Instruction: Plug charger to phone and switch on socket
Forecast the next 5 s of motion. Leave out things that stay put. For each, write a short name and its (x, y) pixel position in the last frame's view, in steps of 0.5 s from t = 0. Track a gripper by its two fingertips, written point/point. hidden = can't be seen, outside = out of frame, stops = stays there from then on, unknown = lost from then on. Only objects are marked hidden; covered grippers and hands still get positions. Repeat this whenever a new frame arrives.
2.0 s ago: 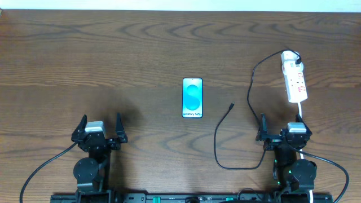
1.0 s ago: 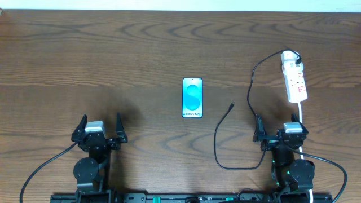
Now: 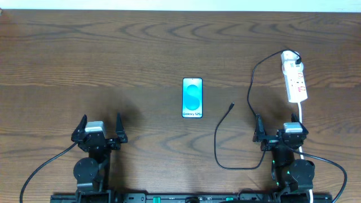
robot's left gripper: (87, 117)/(118, 115) (87, 117)/(118, 115) (95, 117)/(121, 113) (96, 110)/(122, 108) (89, 99)/(118, 91) (101, 96)/(129, 87) (120, 99)/(151, 93) (139, 92)/(169, 94) (145, 82)/(174, 82) (151, 64)/(180, 63) (143, 57)/(174, 57)

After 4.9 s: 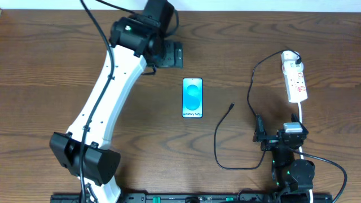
robot's left gripper: (145, 58)/(176, 58) (144, 59)/(174, 58) (148, 67)/(176, 67) (149, 64)/(177, 64) (150, 64)/(177, 63) (150, 63)/(177, 62) (150, 62)/(178, 61) (150, 63)/(177, 62) (148, 58)/(177, 58) (146, 50)/(176, 51) (159, 66)/(187, 65)

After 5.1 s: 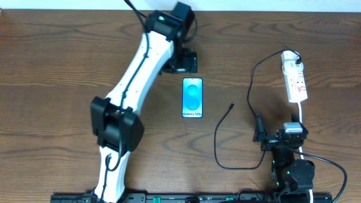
robot's left gripper: (162, 72)/(190, 72) (169, 91)/(194, 93) (170, 97)/(196, 99) (172, 94)/(200, 98) (177, 92)/(203, 92) (179, 89)/(205, 88) (179, 93)/(204, 94) stops

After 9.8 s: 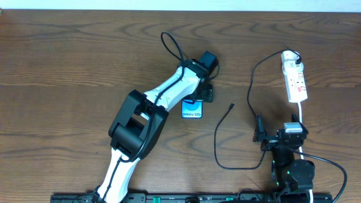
blue-screen smartphone: (192, 98) (192, 98) (191, 97) (190, 96) (200, 95) (213, 90) (201, 68) (198, 60) (197, 57) (193, 53) (190, 50)
robot's left gripper: (181, 98)/(205, 99) (182, 99)/(206, 100) (184, 99)/(203, 100) (182, 100)/(201, 101) (188, 91)/(208, 91) (207, 93)/(224, 87) (195, 74)/(205, 57) (196, 67)/(201, 46) (195, 67)/(201, 45) (190, 60)/(194, 38) (188, 59)/(191, 37)

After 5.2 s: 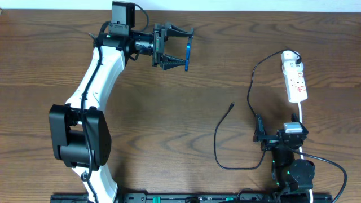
robot's right gripper: (259, 115)/(291, 113) (259, 115)/(291, 113) (259, 115)/(291, 113) (259, 115)/(291, 113) (259, 115)/(291, 113) (259, 115)/(291, 113) (259, 115)/(291, 113) (241, 127)/(261, 111) (239, 116)/(262, 98) (204, 99)/(214, 76) (181, 67)/(215, 63)

